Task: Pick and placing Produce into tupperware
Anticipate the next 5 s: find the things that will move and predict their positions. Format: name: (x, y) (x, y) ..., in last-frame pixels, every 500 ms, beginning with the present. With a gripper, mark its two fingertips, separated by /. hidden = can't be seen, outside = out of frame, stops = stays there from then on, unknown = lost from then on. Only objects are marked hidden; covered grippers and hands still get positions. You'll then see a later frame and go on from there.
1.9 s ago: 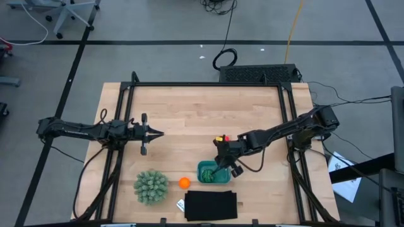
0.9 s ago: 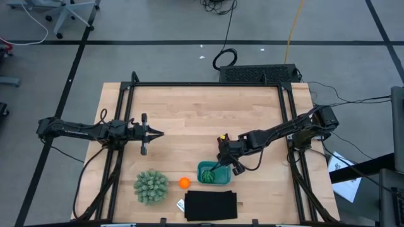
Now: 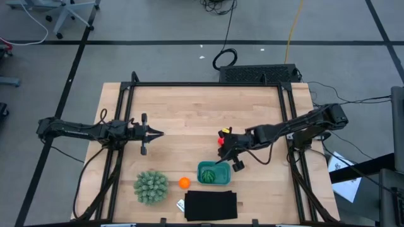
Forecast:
robot's right gripper: (218, 155)/(218, 155) (217, 156)/(217, 156) (227, 140)/(227, 140) (240, 130)/(240, 130) (247, 128)/(247, 128) (247, 132)/(247, 132) (248, 134)/(248, 134) stops

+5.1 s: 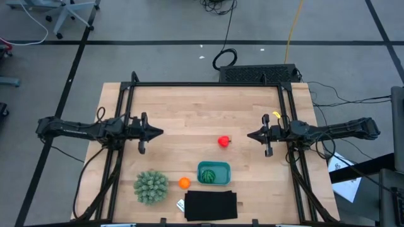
robot's left gripper: (164, 131)/(164, 132) (172, 130)/(172, 131) (182, 146)/(182, 147) (186, 156)/(186, 157) (187, 167)/(187, 168) (184, 176)/(184, 177) (182, 177)/(182, 186) (184, 175)/(184, 191) (186, 173)/(186, 189) (187, 176)/(186, 192) (187, 176)/(186, 192)

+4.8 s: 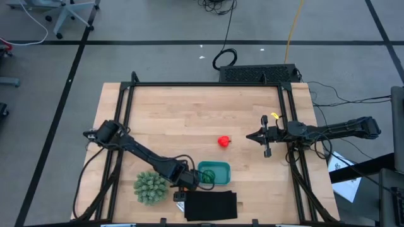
orange toy fruit: hidden hidden hidden hidden hidden (181, 167) (188, 164) (195, 161) (202, 158) (213, 167) (219, 171)
robot's left gripper: (187, 176)/(186, 193) (187, 176)/(186, 192) (187, 178)/(186, 189) (187, 177)/(186, 189) (185, 169)/(184, 181) (183, 162)/(181, 174) (181, 153)/(180, 165) (194, 150)/(194, 162) (206, 153)/(204, 165) (220, 158)/(217, 170) (229, 167)/(225, 178)

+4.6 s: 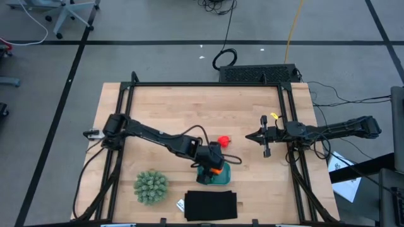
orange toy fruit: (217, 169) (220, 172) (223, 175) stops
robot's left gripper: (222, 162)/(218, 173) (229, 169)/(225, 180) (230, 170)/(226, 181) (229, 171)/(224, 182) (227, 170)/(222, 180) (226, 171)/(221, 181) (226, 169)/(221, 180) (226, 170)/(222, 180) (226, 170)/(221, 181) (227, 170)/(221, 182) (225, 171)/(222, 177)

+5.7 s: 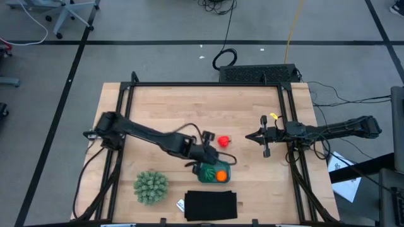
robot's left gripper: (215, 154)/(215, 154) (202, 134)/(202, 134) (191, 131)/(191, 131) (177, 124)/(177, 124) (171, 129)/(171, 129) (165, 127)/(165, 127) (162, 126)/(162, 126) stops
robot's right gripper: (246, 137)/(246, 137) (245, 137)/(245, 137) (246, 137)/(246, 137) (246, 136)/(246, 136) (246, 136)/(246, 136) (246, 136)/(246, 136) (250, 132)/(250, 132) (253, 131)/(253, 131) (252, 130)/(252, 130) (246, 125)/(246, 125) (230, 119)/(230, 119)

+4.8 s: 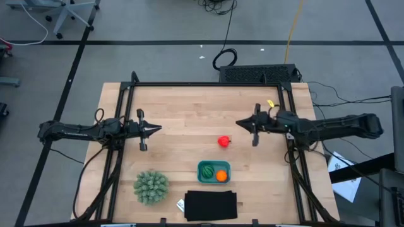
robot's right gripper: (236, 121)/(236, 121) (222, 118)/(222, 118) (214, 117)/(214, 117) (213, 120)/(213, 120) (215, 120)/(215, 120) (219, 131)/(219, 131) (222, 129)/(222, 129) (221, 132)/(221, 126) (220, 137)/(222, 123) (221, 139)/(223, 126) (222, 139)/(225, 125)

